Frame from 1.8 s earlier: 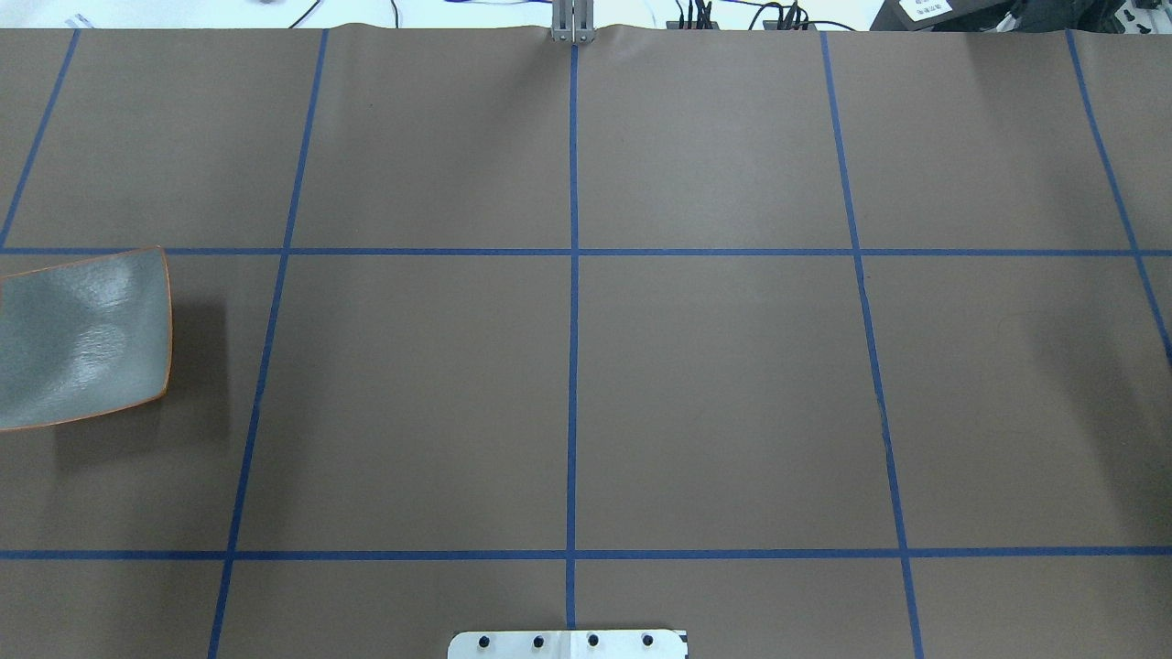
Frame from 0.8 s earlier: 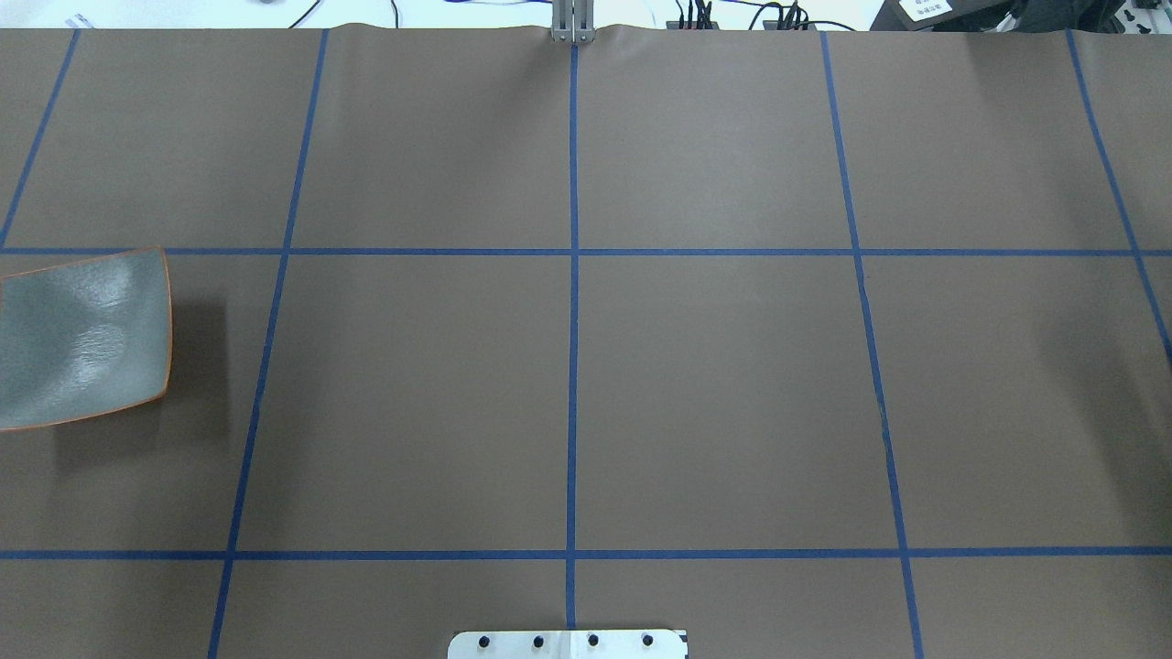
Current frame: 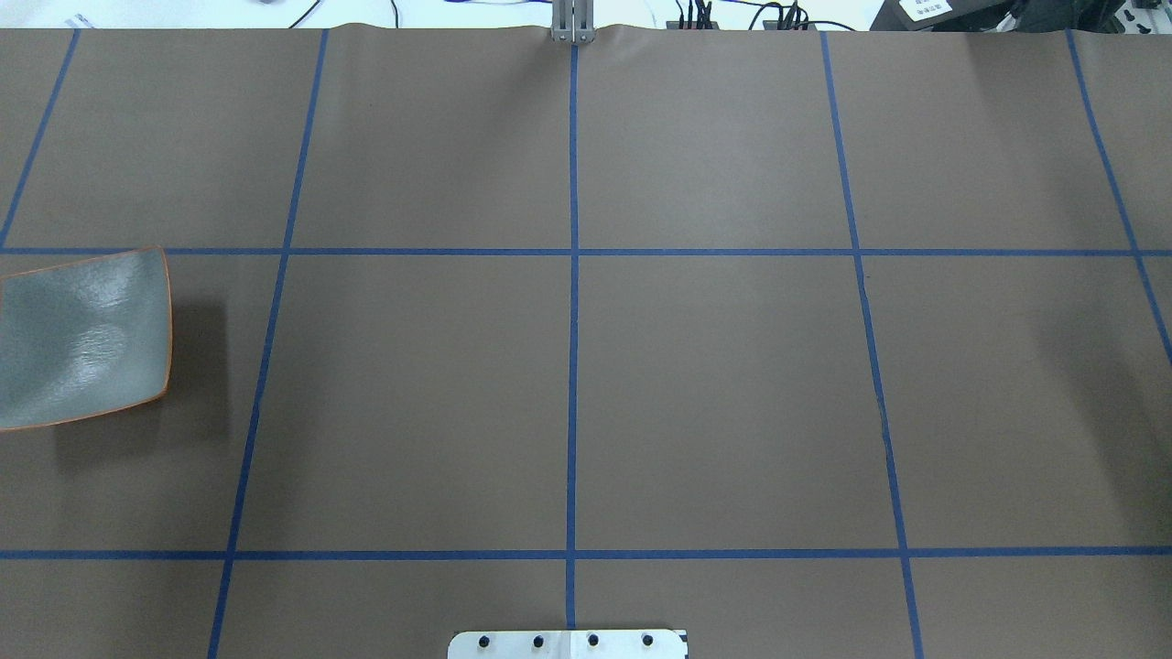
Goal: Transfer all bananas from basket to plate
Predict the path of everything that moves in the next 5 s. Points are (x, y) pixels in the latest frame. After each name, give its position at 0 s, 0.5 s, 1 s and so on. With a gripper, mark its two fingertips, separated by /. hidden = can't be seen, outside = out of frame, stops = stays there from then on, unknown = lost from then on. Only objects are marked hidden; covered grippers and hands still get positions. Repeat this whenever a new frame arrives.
yellow banana: hidden hidden hidden (1106, 284) (973, 296) (791, 314) (714, 309) (666, 301) (629, 298) (602, 296) (586, 293)
robot's left gripper: outside outside outside outside outside (116, 173)/(169, 173) (316, 205)/(373, 212) (429, 264)/(488, 281) (483, 285)/(541, 302) (500, 292)/(557, 310) (521, 304)/(579, 321)
robot's right gripper: outside outside outside (1121, 245)/(1154, 233) (881, 247)/(912, 238) (749, 265)/(781, 258) (693, 258)/(727, 253) (651, 249)/(687, 246) (618, 246)/(655, 243) (593, 247)/(630, 245) (576, 240)/(615, 240)

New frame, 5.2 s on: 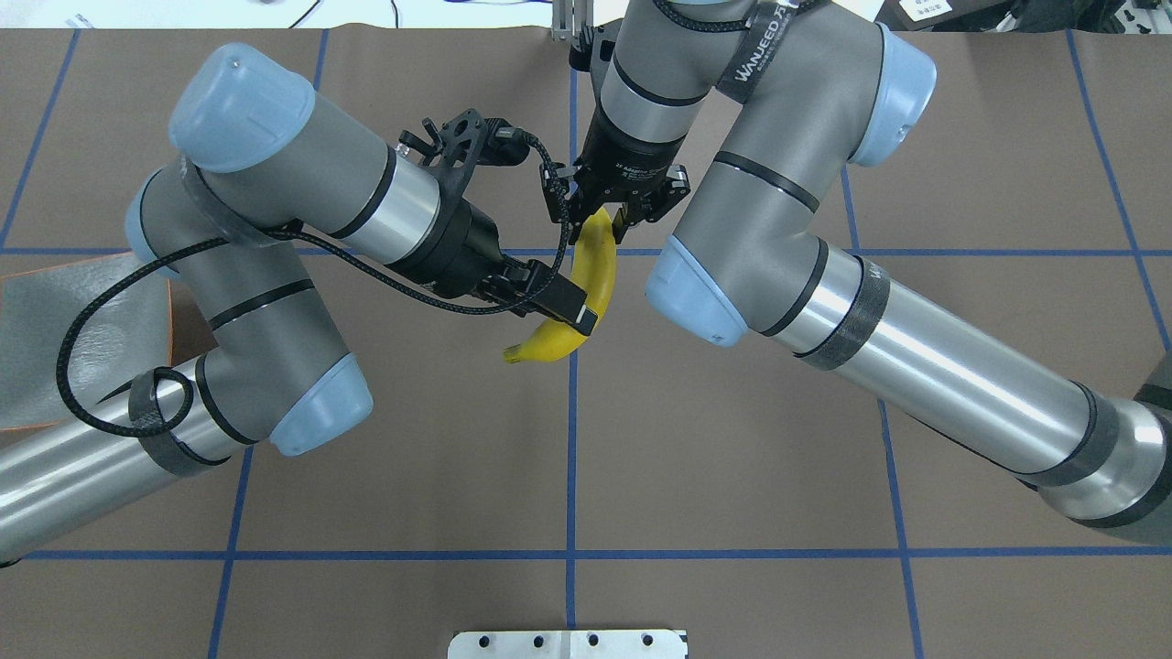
yellow banana: (582, 291) (577, 291) (575, 294) (571, 300) (535, 305) (386, 299) (236, 294) (124, 299) (24, 306) (20, 310) (18, 319)
robot's left gripper: (528, 307)/(587, 324) (538, 318)/(595, 336) (549, 327)/(594, 341) (559, 331)/(588, 339) (555, 332)/(584, 338) (477, 335)/(504, 341) (282, 319)/(306, 319) (74, 320)/(102, 320) (7, 325)/(40, 325) (30, 329)/(62, 329) (29, 341)/(62, 341)
robot's right gripper: (573, 239)/(612, 239) (564, 237)/(603, 237) (561, 240)/(601, 239) (551, 242)/(593, 240) (537, 233)/(617, 230) (635, 224)/(710, 226) (742, 223)/(812, 228) (804, 230)/(873, 237) (827, 235)/(895, 242) (833, 239)/(902, 247) (834, 241)/(903, 248)

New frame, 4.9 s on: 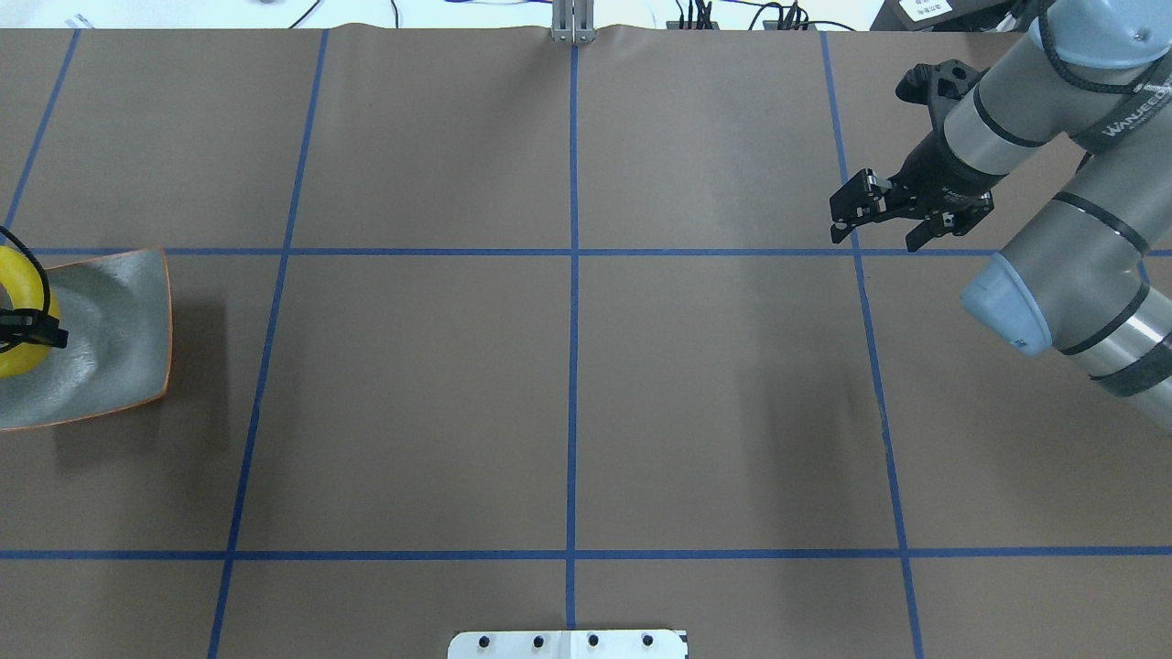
yellow banana: (17, 318) (23, 320) (67, 325) (70, 342) (81, 325) (77, 329) (71, 334) stops
robot's left gripper: (30, 340)/(62, 341) (30, 342)/(64, 342) (24, 342)/(67, 344) (27, 340)/(70, 344) (46, 336)/(90, 339) (52, 310)/(95, 314) (34, 297)/(78, 300) (35, 294)/(80, 297) (25, 297)/(72, 301) (17, 301)/(65, 304) (4, 295)/(56, 298)
robot's right gripper: (834, 240)/(903, 248) (834, 241)/(903, 249) (834, 241)/(903, 248) (843, 228)/(912, 237) (862, 219)/(931, 230) (961, 223)/(1031, 228) outside outside outside outside outside

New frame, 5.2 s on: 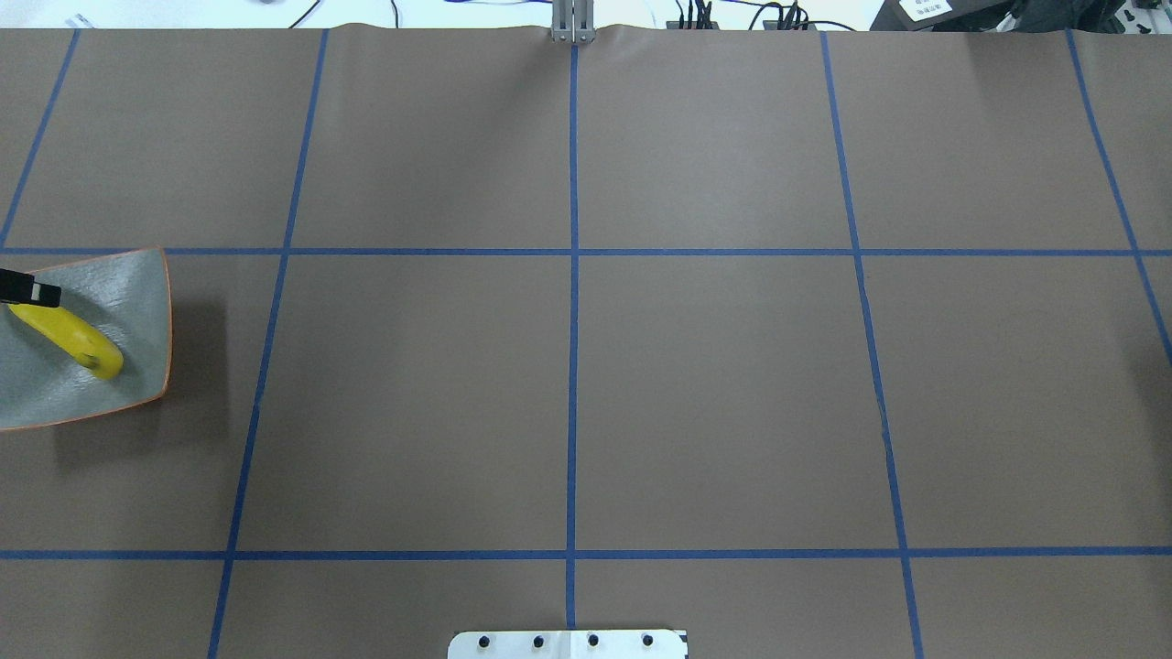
yellow banana: hidden hidden hidden hidden hidden hidden (1002, 214) (874, 243) (775, 262) (715, 270) (654, 278)
robot's left gripper: (3, 294)/(57, 297) (3, 292)/(57, 295) (3, 292)/(57, 295) (4, 291)/(59, 294) (11, 288)/(67, 288) (57, 280)/(109, 271) (152, 230)/(200, 202) (341, 239)/(393, 197) (454, 256)/(514, 199) (520, 267)/(578, 205) (562, 251)/(616, 181)
robot's right gripper: outside outside outside outside outside outside (1029, 214)/(1056, 209) (839, 237)/(868, 233) (717, 265)/(747, 263) (646, 274)/(678, 273) (630, 274)/(662, 274)

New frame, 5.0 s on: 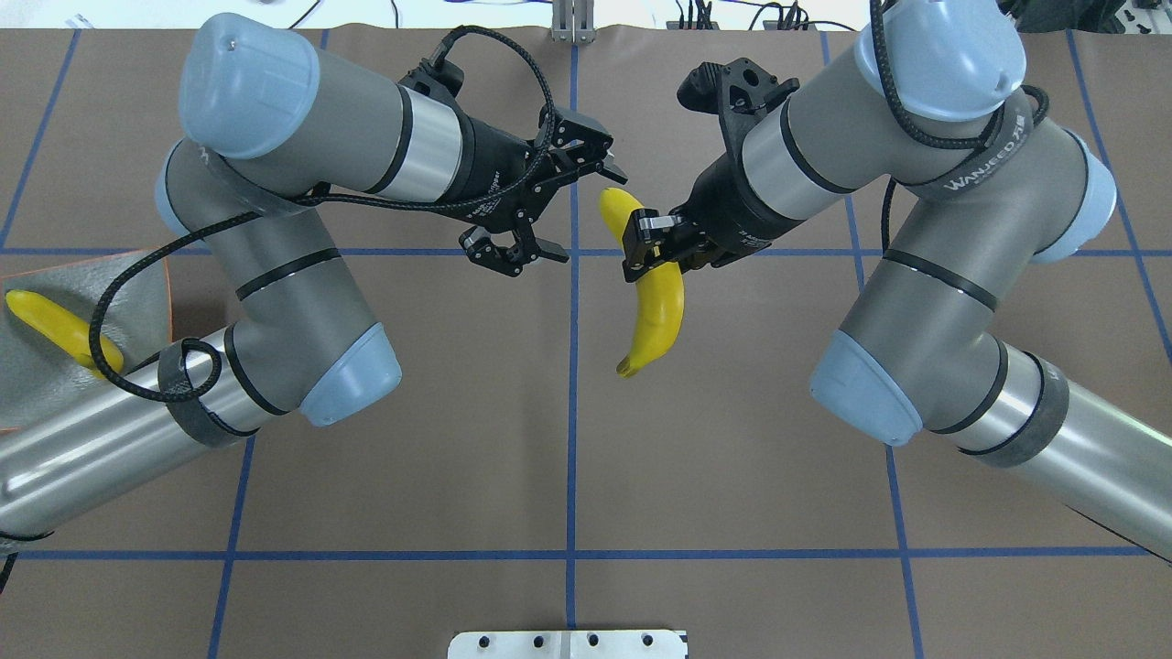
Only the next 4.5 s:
yellow banana: (650, 278) (644, 276) (640, 277) (636, 281) (634, 289) (634, 295) (632, 295) (560, 298) (410, 302) (255, 305)
robot's left gripper: (563, 250)/(617, 180) (584, 249)/(635, 179) (594, 256)/(644, 187) (600, 263)/(649, 198) (603, 262)/(650, 199) (609, 260)/(650, 205) (622, 252)/(645, 221) (598, 257)/(621, 226) (394, 253)/(413, 225) (238, 262)/(260, 237)
robot's right gripper: (629, 274)/(661, 274) (620, 271)/(653, 272) (616, 268)/(649, 271) (613, 270)/(646, 272) (607, 280)/(641, 282) (608, 285)/(641, 286) (601, 282)/(650, 284) (635, 273)/(711, 278) (736, 249)/(807, 262) (792, 248)/(862, 264)

